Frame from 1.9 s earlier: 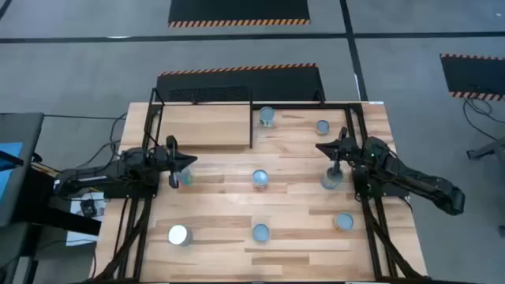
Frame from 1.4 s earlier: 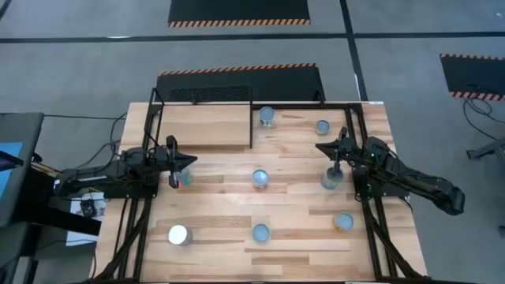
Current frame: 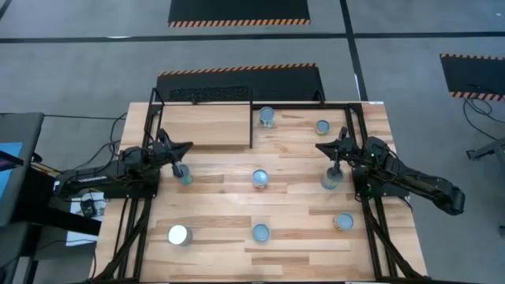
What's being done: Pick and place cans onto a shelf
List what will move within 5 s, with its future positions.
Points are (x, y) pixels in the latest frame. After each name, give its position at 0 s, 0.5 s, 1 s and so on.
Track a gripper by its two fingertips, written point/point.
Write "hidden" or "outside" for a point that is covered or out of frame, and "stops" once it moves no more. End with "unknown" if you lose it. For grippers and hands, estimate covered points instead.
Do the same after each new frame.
robot's left gripper: (193, 144)/(193, 144) (199, 159)/(199, 159) (226, 171)/(226, 171) (254, 185)/(254, 185) (261, 188)/(261, 191) (262, 183)/(261, 188) (261, 185)/(260, 186) (217, 151)/(217, 151) (193, 119)/(193, 119) (188, 106)/(188, 106) (188, 105)/(188, 105)

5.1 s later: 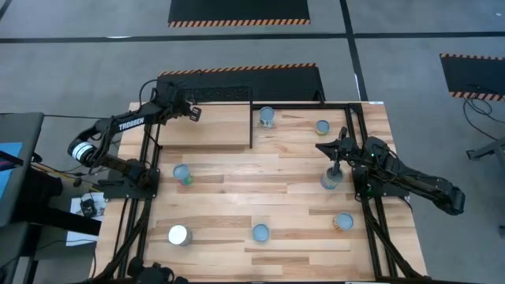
robot's left gripper: (187, 105)/(187, 105) (186, 104)/(188, 105) (182, 98)/(186, 100) (202, 116)/(202, 117) (208, 150)/(208, 150) stops
robot's right gripper: (315, 147)/(315, 145) (315, 147)/(315, 145) (315, 147)/(315, 145) (315, 147)/(315, 145) (315, 147)/(315, 145) (316, 144)/(316, 143) (317, 134)/(317, 134) (299, 130)/(299, 129) (279, 121)/(280, 120) (269, 130)/(271, 123) (265, 126)/(267, 118)

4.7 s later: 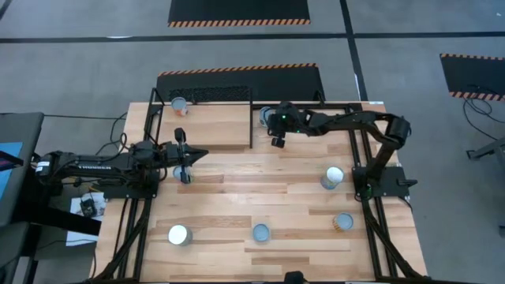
light blue-labelled can: (267, 117) (267, 117) (267, 117) hidden hidden (272, 129) (246, 126) (213, 124) stops
robot's left gripper: (208, 151)/(208, 151) (208, 151)/(208, 151) (208, 151)/(208, 152) (208, 151)/(208, 152) (208, 152)/(208, 152) (208, 151)/(208, 152) (203, 137)/(203, 137) (188, 128)/(188, 128) stops
robot's right gripper: (268, 129)/(270, 121) (266, 124)/(268, 115) (269, 124)/(270, 116) (270, 121)/(270, 119) (272, 119)/(272, 119) (278, 123)/(278, 123) (231, 129)/(231, 129) (213, 126)/(213, 126) (211, 130)/(211, 129) (212, 131)/(213, 126) (221, 134)/(221, 130)

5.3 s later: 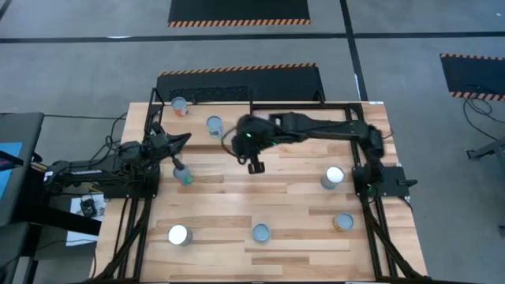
robot's left gripper: (192, 134)/(192, 135) (204, 140)/(204, 140) (214, 134)/(214, 134) (214, 125)/(214, 132) (216, 125)/(217, 131) (216, 126)/(216, 127) (203, 104)/(203, 104) (199, 103)/(199, 103) (201, 103)/(201, 103) stops
robot's right gripper: (238, 151)/(238, 151) (257, 161)/(257, 161) (276, 168)/(276, 168) stops

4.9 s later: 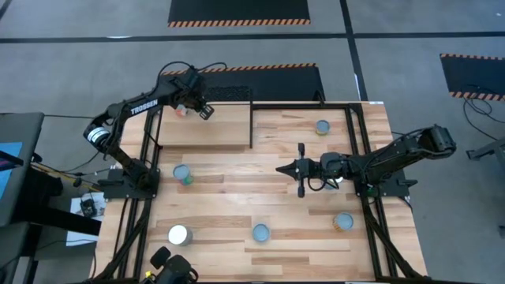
short yellow-labelled can: (322, 127) (322, 127) (322, 127) hidden hidden hidden hidden (258, 174) (246, 172) (237, 170) (236, 171)
robot's left gripper: (202, 104)/(203, 105) (199, 101)/(202, 104) (220, 131)/(220, 132) (224, 150)/(224, 151) stops
robot's right gripper: (276, 170)/(276, 170) (276, 170)/(276, 170) (296, 152)/(296, 152) (317, 132)/(320, 130) (314, 130)/(322, 127) (314, 130)/(318, 128) (296, 153)/(297, 152) (262, 179)/(262, 179) (239, 180)/(240, 180) (235, 176)/(235, 175) (234, 176)/(234, 175)

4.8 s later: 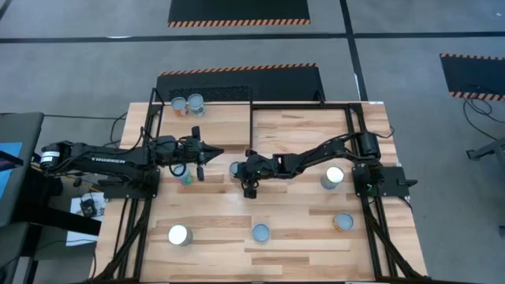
short yellow-labelled can: (236, 170) (235, 172) (235, 173) (234, 174) (242, 184) (242, 187) (242, 187) (242, 187) (243, 187) (240, 178) (232, 154)
robot's left gripper: (224, 150)/(224, 151) (224, 150)/(224, 151) (224, 150)/(224, 151) (224, 150)/(224, 151) (224, 151)/(224, 151) (224, 158)/(224, 158) (233, 183)/(233, 183) (242, 191)/(242, 193) (244, 190)/(243, 195) (243, 189)/(243, 194) (242, 189)/(242, 189)
robot's right gripper: (234, 176)/(235, 175) (235, 177)/(235, 176) (235, 176)/(235, 175) (235, 177)/(235, 173) (241, 184)/(241, 181) (263, 179)/(263, 179) (287, 172)/(287, 171) (301, 173)/(301, 173) stops

